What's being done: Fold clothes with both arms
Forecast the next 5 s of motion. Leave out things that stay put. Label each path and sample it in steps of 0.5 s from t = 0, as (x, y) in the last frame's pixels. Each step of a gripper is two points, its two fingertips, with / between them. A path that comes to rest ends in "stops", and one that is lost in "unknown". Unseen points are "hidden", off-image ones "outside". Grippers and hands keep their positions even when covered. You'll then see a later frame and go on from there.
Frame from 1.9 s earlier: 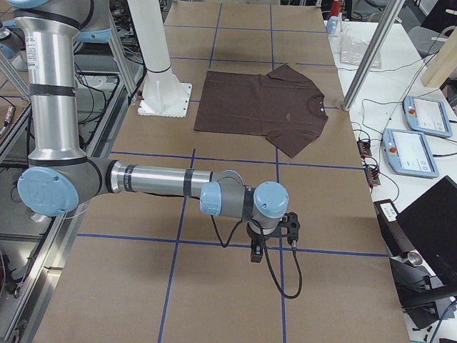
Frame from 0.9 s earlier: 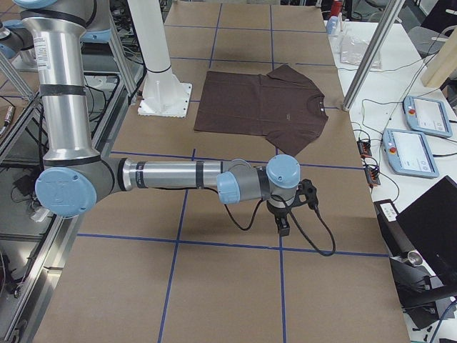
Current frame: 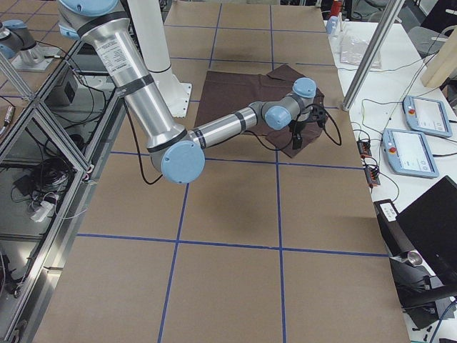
robot's left gripper: outside outside outside outside outside outside outside outside outside outside (281, 8)/(280, 13)
robot's right gripper: (291, 134)/(294, 150) (292, 136)/(294, 151) (290, 143)/(291, 158) (290, 145)/(291, 159) (288, 147)/(290, 160) (289, 152)/(289, 158) (290, 150)/(290, 152) (292, 127)/(292, 128) (292, 106)/(292, 106) (290, 102)/(293, 107) (285, 98)/(289, 111)

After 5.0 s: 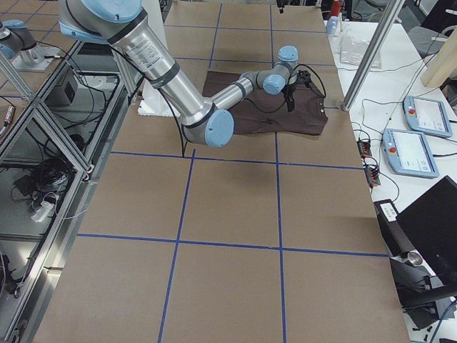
robot's left gripper: (281, 8)/(280, 13) (280, 32)/(282, 38) (281, 52)/(284, 58) (284, 58)/(288, 65) (283, 62)/(287, 69) (284, 63)/(287, 69) (285, 66)/(286, 69) (285, 67)/(286, 69) (287, 69)/(287, 69) (292, 77)/(292, 77) (291, 89)/(291, 89)
robot's right gripper: (285, 98)/(289, 111) (279, 106)/(283, 119) (278, 112)/(282, 126) (278, 114)/(282, 128) (278, 114)/(282, 128) (278, 114)/(282, 128) (278, 115)/(282, 129) stops

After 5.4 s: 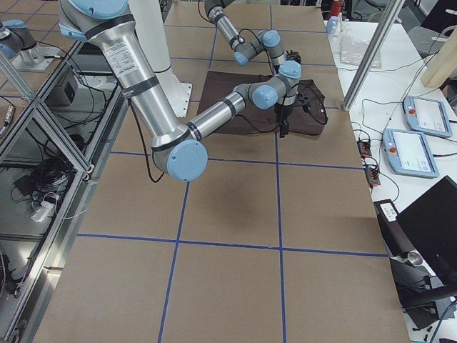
robot's left gripper: (288, 90)/(290, 93) (277, 82)/(281, 89) (267, 67)/(268, 75) (265, 66)/(266, 73) (265, 66)/(266, 73) (265, 66)/(266, 73) (265, 66)/(266, 73) (265, 66)/(266, 73) (252, 67)/(253, 74) (216, 70)/(220, 76) (204, 70)/(208, 78)
robot's right gripper: (278, 122)/(281, 136) (267, 120)/(268, 135) (234, 117)/(231, 131) (207, 118)/(203, 131) (199, 123)/(194, 134) (197, 125)/(193, 135) (196, 128)/(194, 134) (196, 128)/(196, 128) (197, 124)/(197, 125) (197, 117)/(197, 117) (199, 115)/(199, 116)

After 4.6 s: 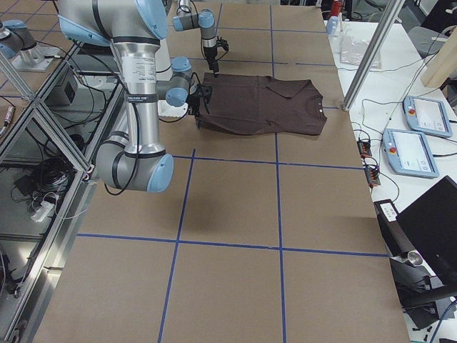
dark brown T-shirt: (258, 105) (258, 105) (258, 105) (257, 105) (257, 104) (256, 103) (250, 101) (246, 100) (250, 100) (254, 101) (259, 101)
robot's left gripper: (212, 71)/(216, 78) (203, 70)/(208, 78) (202, 70)/(206, 78) (203, 73)/(205, 77) (203, 73)/(205, 76) (203, 71)/(203, 71) (201, 67)/(202, 68) (189, 55)/(189, 55) (195, 53)/(195, 53) (222, 51)/(222, 51) (247, 54)/(247, 54)
robot's right gripper: (198, 116)/(198, 117) (199, 115)/(199, 116) (199, 115)/(199, 116) (200, 115)/(200, 116) (200, 115)/(200, 116) (200, 115)/(200, 115) (196, 109)/(195, 110) (184, 101)/(183, 101) (193, 102)/(193, 103) (224, 103)/(224, 103) (258, 105)/(257, 106)

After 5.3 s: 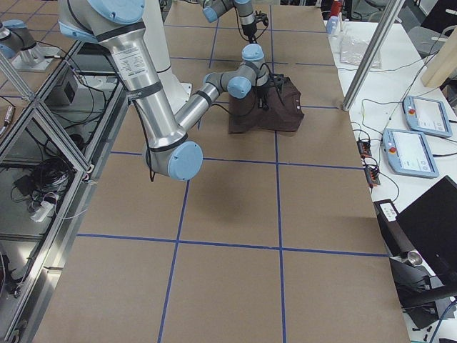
robot's left gripper: (257, 54)/(257, 54) (269, 58)/(269, 58) (279, 61)/(279, 61) (283, 62)/(283, 62) (283, 62)/(284, 62) (284, 62)/(284, 63) (283, 60)/(287, 66) stops
robot's right gripper: (269, 110)/(269, 111) (284, 116)/(284, 116) (288, 115)/(288, 115) (294, 116)/(294, 116) (297, 118)/(297, 118) (297, 116)/(296, 117) (294, 114)/(293, 122) (269, 112)/(267, 127) (252, 122)/(250, 134) (249, 126)/(248, 133) (247, 129)/(247, 130)

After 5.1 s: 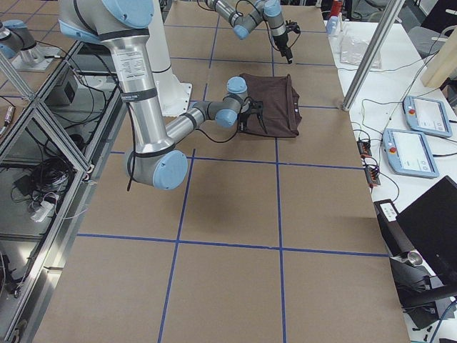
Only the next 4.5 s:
dark brown T-shirt: (268, 106) (252, 112) (235, 119) (223, 124) (223, 124) (223, 124) (224, 122) (229, 119) (241, 113) (253, 106)
robot's left gripper: (282, 57)/(288, 64) (282, 57)/(288, 64) (276, 60)/(282, 66) (245, 71)/(251, 77) (221, 83)/(227, 90) (219, 88)/(223, 92) (221, 90)/(221, 90) (235, 84)/(235, 84) (263, 77)/(263, 77) (287, 83)/(288, 83)
robot's right gripper: (245, 129)/(245, 130) (209, 129)/(209, 130) (180, 125)/(180, 128) (193, 108)/(194, 123) (208, 99)/(209, 117) (212, 98)/(213, 116) (213, 99)/(214, 116) stops

